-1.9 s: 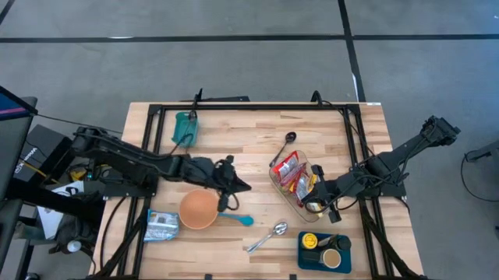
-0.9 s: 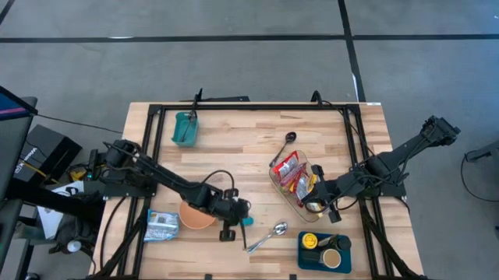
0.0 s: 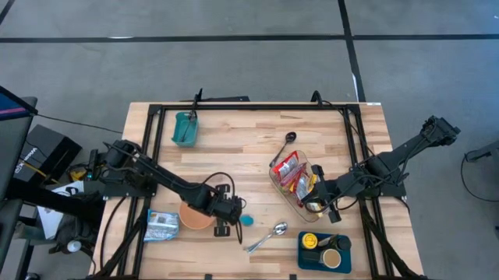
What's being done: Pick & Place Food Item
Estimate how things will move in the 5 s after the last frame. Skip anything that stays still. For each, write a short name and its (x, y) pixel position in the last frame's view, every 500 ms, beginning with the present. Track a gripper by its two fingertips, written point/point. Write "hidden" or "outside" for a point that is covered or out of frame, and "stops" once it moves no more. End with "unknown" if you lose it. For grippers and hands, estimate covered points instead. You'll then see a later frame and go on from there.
robot's left gripper: (232, 214)/(232, 214) (233, 213)/(233, 215) (247, 216)/(247, 217) (241, 219)/(241, 219) (234, 217)/(234, 217) stops

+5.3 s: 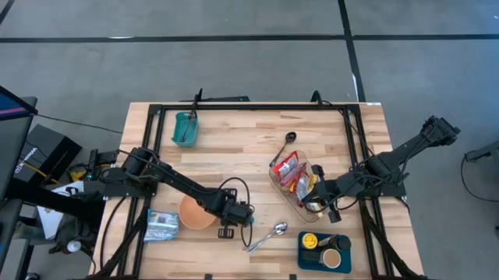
teal plastic spoon: (235, 219) (242, 213) (249, 207) (254, 190) (247, 149) (225, 112) (205, 103) (192, 104) (187, 113) (188, 120) (188, 124)
robot's left gripper: (233, 215)/(233, 218) (234, 214)/(234, 216) (248, 208)/(248, 209) (255, 192)/(255, 193) (252, 146)/(252, 147) (220, 104)/(221, 104) (201, 92)/(202, 93) (191, 106)/(192, 106) (187, 110)/(188, 110) (186, 120)/(187, 121) (185, 121)/(188, 122)

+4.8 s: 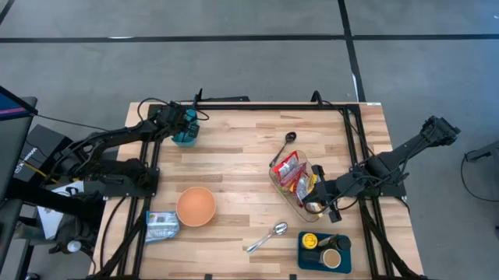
robot's left gripper: (185, 121)/(187, 121) (185, 121)/(188, 122) (189, 109)/(192, 110) (201, 104)/(204, 106) (224, 150)/(224, 153) (223, 193)/(221, 197) (222, 196)/(220, 200) (222, 196)/(220, 200) (224, 189)/(223, 193) (227, 164)/(227, 168) (228, 159)/(228, 164)
robot's right gripper: (303, 202)/(302, 201) (303, 202)/(302, 201) (302, 202)/(302, 201) (302, 202)/(302, 201) (302, 202)/(302, 201) (302, 202)/(302, 201) (301, 200)/(300, 200) (292, 169)/(292, 168) (294, 149)/(294, 148) (298, 156)/(298, 156) (300, 146)/(300, 146)

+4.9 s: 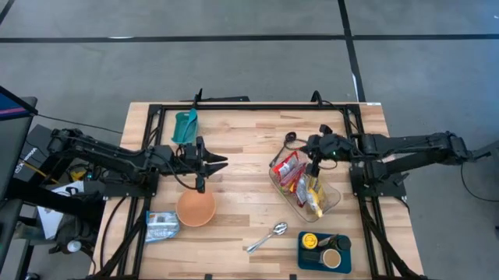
robot's left gripper: (228, 159)/(228, 164) (228, 159)/(228, 164) (228, 158)/(228, 163) (226, 138)/(228, 142) (224, 127)/(225, 131) stops
robot's right gripper: (300, 149)/(300, 148) (306, 132)/(306, 132) (311, 128)/(311, 128) (301, 134)/(301, 134) (298, 139)/(298, 139) (291, 143)/(291, 143) (290, 143)/(290, 143) (289, 143)/(289, 143) (285, 135)/(285, 135) (285, 133)/(285, 133) (279, 137)/(279, 137)

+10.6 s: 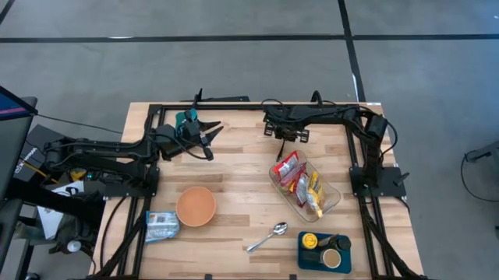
black spoon: (285, 140) (285, 140) (285, 140) (285, 140) (284, 140) (281, 140) (281, 139) (281, 138) (280, 137) (275, 127) (273, 112)
robot's right gripper: (282, 137)/(285, 137) (284, 136)/(287, 137) (284, 138)/(287, 139) (284, 139)/(286, 140) (284, 140)/(285, 140) (282, 137)/(282, 137) (281, 135)/(281, 135) (281, 136)/(281, 136) (279, 136)/(279, 136) (273, 125)/(273, 125) (270, 109)/(270, 109)

